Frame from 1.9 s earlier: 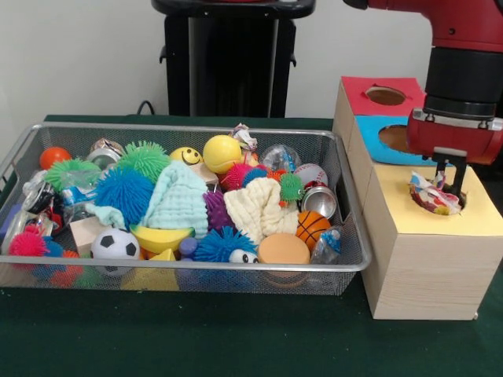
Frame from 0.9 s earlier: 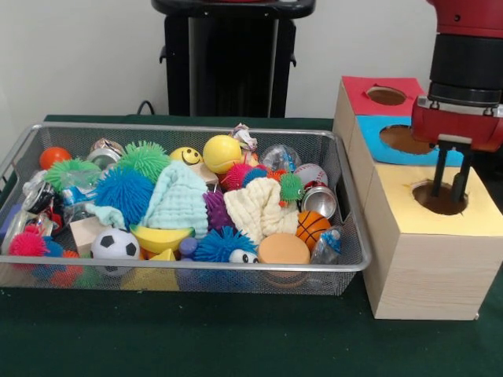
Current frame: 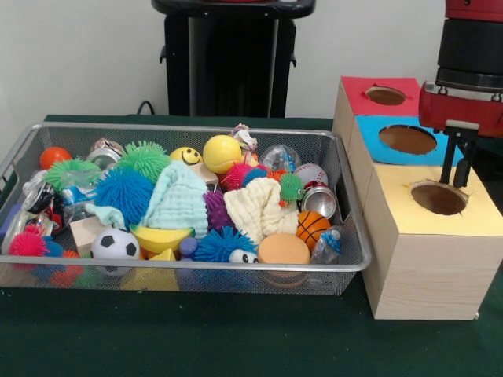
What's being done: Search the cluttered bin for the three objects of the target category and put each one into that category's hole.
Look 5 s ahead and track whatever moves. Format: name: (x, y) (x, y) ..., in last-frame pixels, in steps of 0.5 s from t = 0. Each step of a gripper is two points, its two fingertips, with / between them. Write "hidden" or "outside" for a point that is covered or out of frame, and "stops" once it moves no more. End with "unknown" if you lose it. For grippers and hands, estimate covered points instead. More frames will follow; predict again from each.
gripper: (455, 186)/(438, 184) (447, 174)/(447, 174) (438, 159)/(438, 159) (362, 152)/(362, 152) (273, 165)/(273, 165) (254, 162)/(254, 162) (284, 160)/(259, 156) (293, 168)/(265, 164) (292, 177)/(265, 174) (291, 171)/(265, 168) (282, 150)/(258, 147)

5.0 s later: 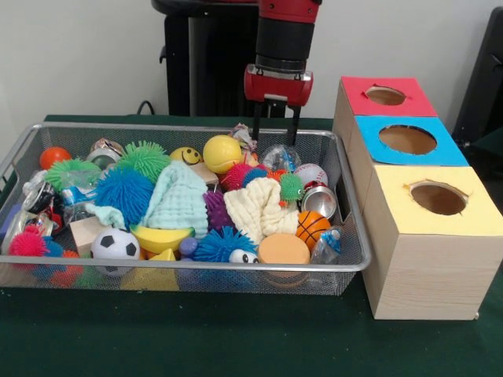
gripper: (282, 143)/(258, 140) (285, 127)/(261, 125) (284, 127)/(261, 125) (272, 123)/(249, 121) (250, 118)/(227, 115) (246, 118)/(223, 114) (248, 120)/(225, 116) (253, 121)/(230, 118) (254, 123)/(231, 119) (253, 125)/(230, 121) (252, 129)/(229, 125)

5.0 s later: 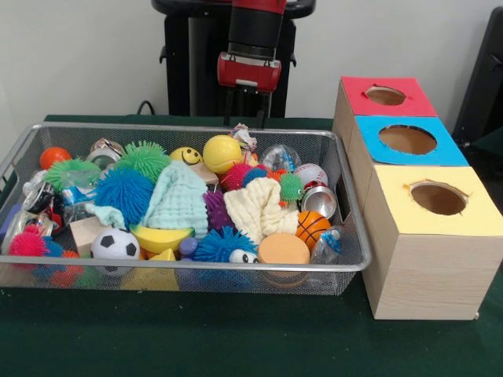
gripper: (252, 127)/(229, 124) (250, 137)/(227, 133) (249, 143)/(227, 140) (237, 147)/(237, 147) (240, 147)/(230, 146) (245, 147)/(222, 144) (245, 143)/(222, 140) (245, 138)/(222, 134) (246, 132)/(223, 128) (235, 137)/(213, 134) (232, 138)/(209, 135)

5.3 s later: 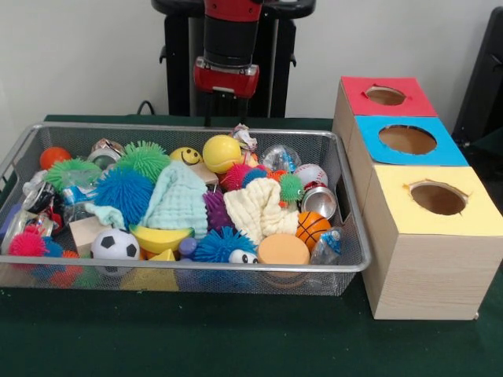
yellow tennis ball: (222, 154) (222, 154) (222, 154) (222, 154) (222, 154) (222, 154) (222, 154) (222, 154) (222, 154) (221, 155) (211, 158)
gripper: (233, 130)/(210, 127) (243, 124)/(219, 121) (246, 119)/(222, 116) (262, 116)/(237, 113) (269, 125)/(243, 123) (268, 136)/(243, 135) (260, 139)/(237, 137) (256, 141)/(232, 138) (239, 144)/(239, 144) (238, 141)/(238, 141) (238, 130)/(238, 130)

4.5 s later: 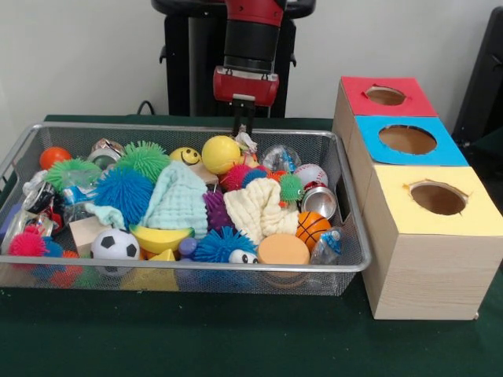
crumpled colorful paper: (240, 146) (238, 135) (241, 122) (259, 105) (290, 99) (323, 107) (349, 123) (366, 138) (380, 155) (402, 167) (426, 174)
yellow tennis ball: (221, 155) (211, 158) (207, 159) stops
gripper: (238, 142)/(238, 142) (237, 132)/(237, 132) (244, 115)/(244, 115) (260, 96)/(260, 96) (293, 91)/(293, 91) (324, 99)/(324, 99) (351, 116)/(351, 116) (366, 129)/(366, 129) (382, 149)/(382, 149) (404, 156)/(404, 156) (431, 167)/(431, 167)

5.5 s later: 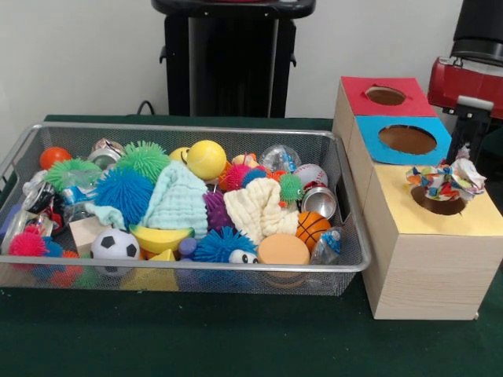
crumpled colorful paper: (447, 180) (450, 180) (436, 194) hidden hidden hidden hidden hidden hidden hidden hidden
gripper: (450, 170)/(450, 170) (454, 169)/(454, 169) (461, 174)/(426, 165) (462, 166)/(424, 156) (464, 159)/(426, 150) (420, 156)/(420, 156) (366, 153)/(366, 153) (334, 139)/(334, 139) (315, 139)/(315, 139) (279, 147)/(279, 147) (239, 154)/(239, 154)

